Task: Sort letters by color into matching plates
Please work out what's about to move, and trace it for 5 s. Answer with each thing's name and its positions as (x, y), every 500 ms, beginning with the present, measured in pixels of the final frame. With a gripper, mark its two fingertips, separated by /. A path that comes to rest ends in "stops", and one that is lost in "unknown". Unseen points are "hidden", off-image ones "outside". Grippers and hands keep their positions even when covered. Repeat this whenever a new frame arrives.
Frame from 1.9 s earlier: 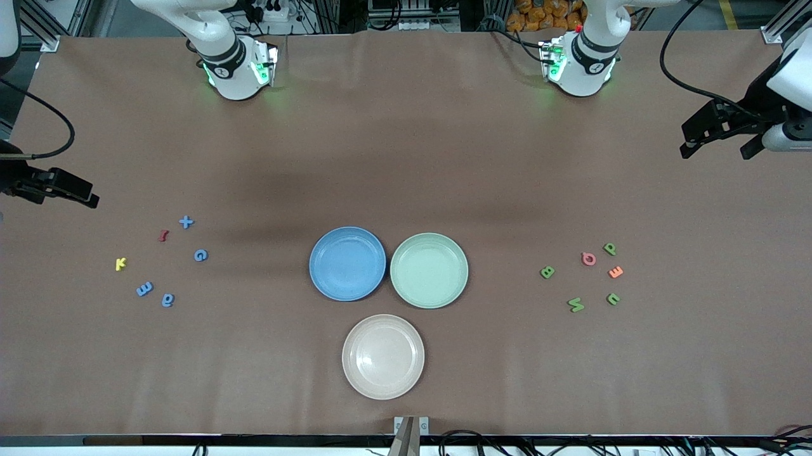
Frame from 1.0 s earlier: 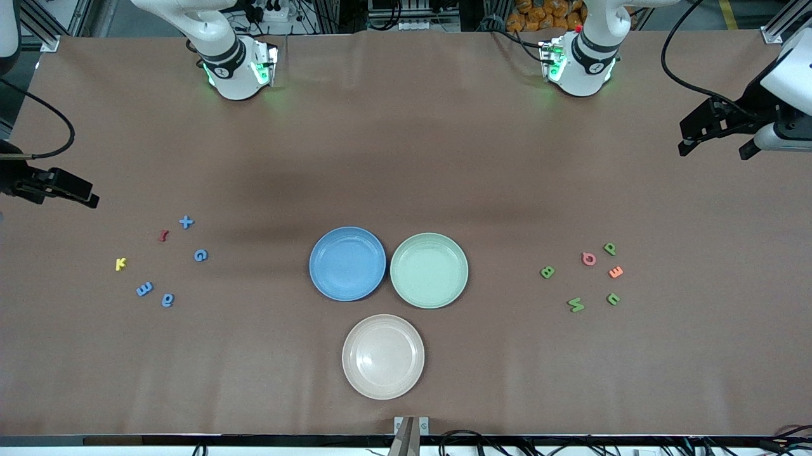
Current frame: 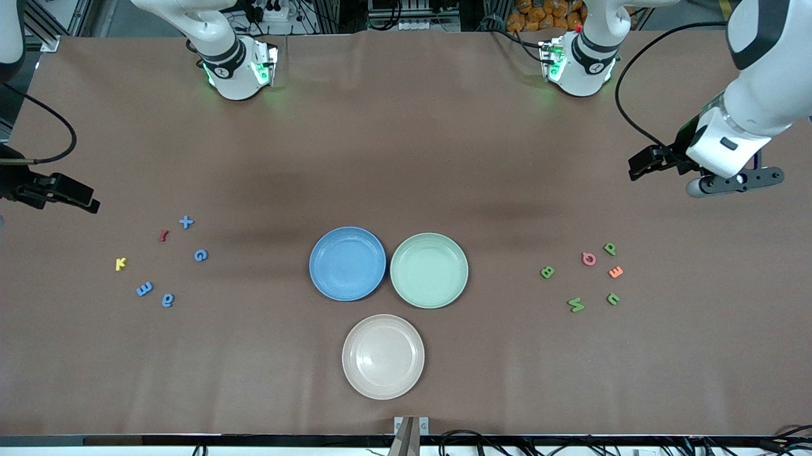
robot's left gripper: (633, 177)/(677, 171) (616, 189)/(655, 181) (609, 200)/(643, 189) (604, 215)/(634, 199) (595, 228)/(619, 208) (606, 242)/(627, 220) (608, 251)/(627, 229) (608, 257)/(627, 234) (603, 258)/(621, 235) (608, 255)/(615, 246) (607, 261)/(613, 254)
robot's right gripper: (47, 204)/(96, 208) (68, 223)/(113, 226) (96, 237)/(137, 240) (120, 243)/(158, 245) (149, 244)/(184, 244) (172, 248)/(205, 247) (176, 252)/(208, 247) (171, 254)/(203, 244) (177, 257)/(208, 248) (187, 259)/(210, 251) (191, 259)/(207, 254)

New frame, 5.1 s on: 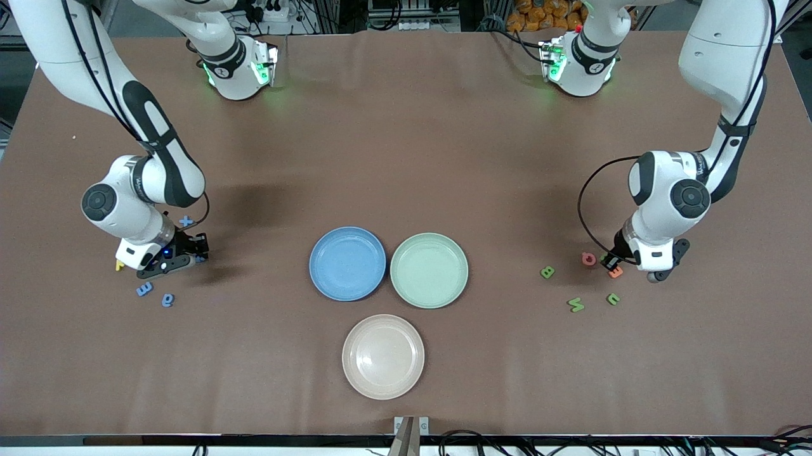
green letter P: hidden hidden hidden hidden (460, 256) (438, 259) (416, 261) (407, 262) stops
robot's left gripper: (605, 264)/(611, 257) (586, 277)/(592, 270) (540, 275)/(547, 269) (509, 272)/(516, 266) (461, 266)/(468, 260) (430, 249)/(437, 243) (434, 261)/(453, 242) (468, 273)/(492, 252) (498, 280)/(523, 260) (528, 285)/(557, 269) (555, 286)/(585, 274)
robot's right gripper: (191, 260)/(206, 255) (193, 260)/(204, 256) (193, 261)/(205, 258) (219, 264)/(231, 264) (242, 264)/(253, 266) (268, 262)/(279, 265) (295, 254)/(306, 259) (320, 252)/(330, 257) (333, 249)/(344, 255) (321, 245)/(348, 260) (308, 248)/(338, 261)

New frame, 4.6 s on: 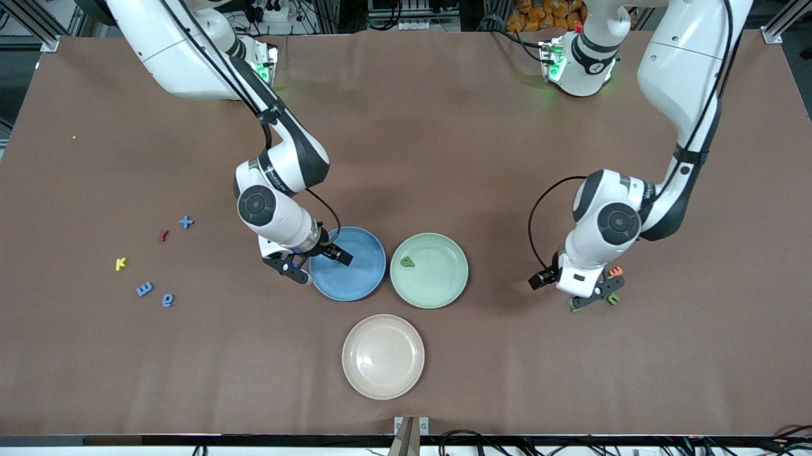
robot's left gripper: (536, 286)/(566, 270) (559, 288)/(589, 276) (567, 297)/(597, 285) (566, 300)/(596, 288) (564, 304)/(594, 292) (566, 304)/(596, 292) (567, 305)/(597, 293) (571, 305)/(590, 297) (576, 303)/(587, 299) (575, 304)/(586, 300) (559, 300)/(570, 295)
robot's right gripper: (320, 245)/(347, 260) (303, 250)/(333, 260) (275, 261)/(307, 267) (247, 268)/(280, 272) (218, 272)/(251, 275) (181, 277)/(215, 277) (150, 277)/(185, 275) (140, 282)/(174, 280) (149, 287)/(181, 285) (150, 295)/(182, 293) (154, 299)/(185, 298)

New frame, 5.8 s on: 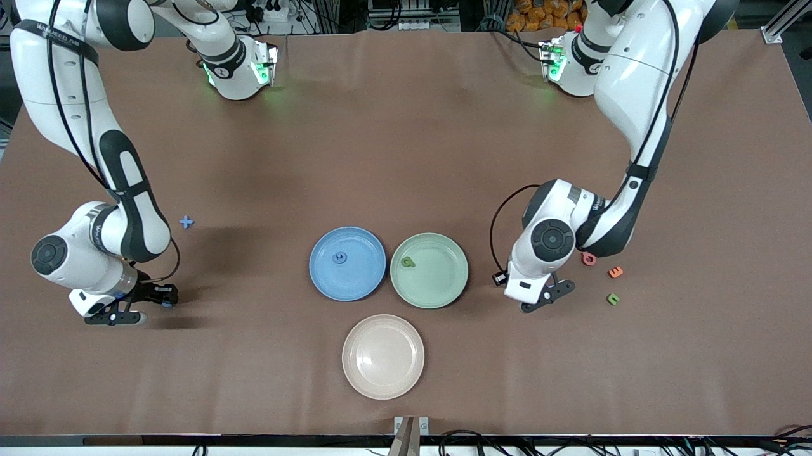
blue lowercase letter g: (167, 300) (167, 300) (168, 301) (170, 304) hidden hidden hidden hidden hidden hidden (363, 255)
robot's left gripper: (508, 278)/(519, 273) (482, 266)/(492, 259) (465, 266)/(475, 258) (453, 269)/(468, 255) (483, 291)/(507, 267) (540, 307)/(569, 288) (541, 289)/(571, 275) (538, 284)/(569, 272) (536, 279)/(567, 266) (543, 285)/(563, 260) (539, 286)/(557, 260)
robot's right gripper: (161, 300)/(176, 300) (163, 301)/(173, 300) (163, 301)/(172, 301) (171, 303)/(180, 304) (207, 305)/(215, 307) (248, 296)/(256, 300) (285, 285)/(294, 289) (318, 271)/(327, 274) (341, 258)/(350, 261) (355, 249)/(364, 252) (346, 247)/(370, 254)

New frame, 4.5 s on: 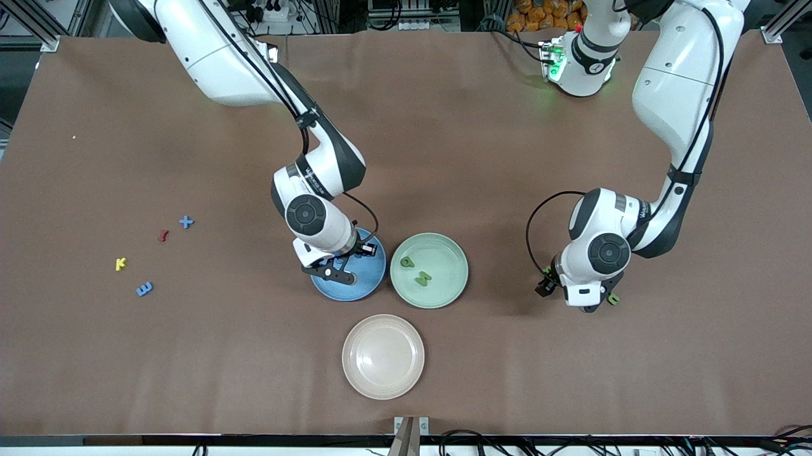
robot's left gripper: (543, 285)/(563, 260) (539, 286)/(557, 260) (540, 286)/(558, 259) (539, 288)/(556, 263) (536, 287)/(553, 262) (544, 281)/(550, 271) (543, 287)/(549, 277) (519, 301)/(526, 291) (492, 297)/(500, 288) (461, 293)/(469, 283) (414, 272)/(423, 264)
robot's right gripper: (355, 249)/(364, 252) (345, 247)/(370, 254) (320, 258)/(352, 266) (262, 270)/(296, 279) (197, 280)/(229, 295) (152, 286)/(180, 307) (112, 281)/(134, 306) (108, 271)/(124, 297) (122, 269)/(136, 295) (128, 270)/(140, 296) (137, 275)/(147, 297)

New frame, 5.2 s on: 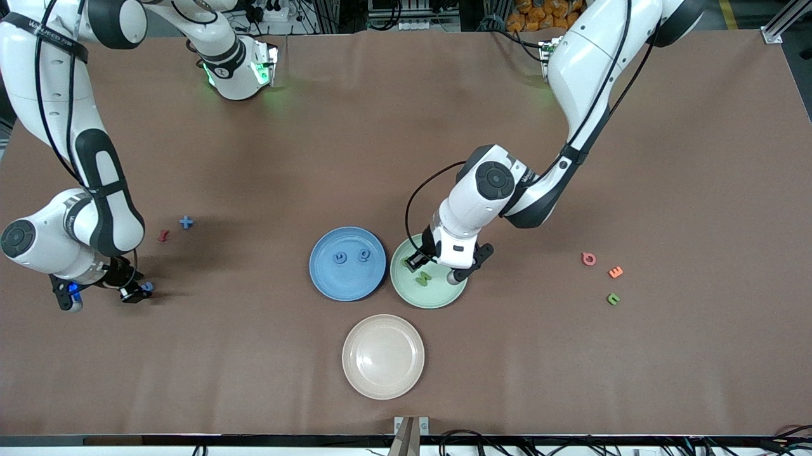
robot's left gripper: (411, 270)/(420, 262) (418, 284)/(439, 265) (465, 296)/(489, 273) (523, 302)/(546, 277) (577, 297)/(597, 270) (603, 300)/(621, 272) (606, 306)/(624, 280) (604, 304)/(624, 279) (605, 306)/(624, 281) (609, 308)/(624, 287) (613, 303)/(620, 295)
robot's right gripper: (140, 277)/(148, 295) (143, 285)/(146, 292) (148, 287)/(154, 293) (156, 292)/(165, 295) (187, 303)/(197, 304) (213, 304)/(222, 305) (237, 302)/(246, 304) (274, 294)/(284, 297) (307, 282)/(317, 286) (334, 270)/(344, 273) (350, 278)/(360, 280)

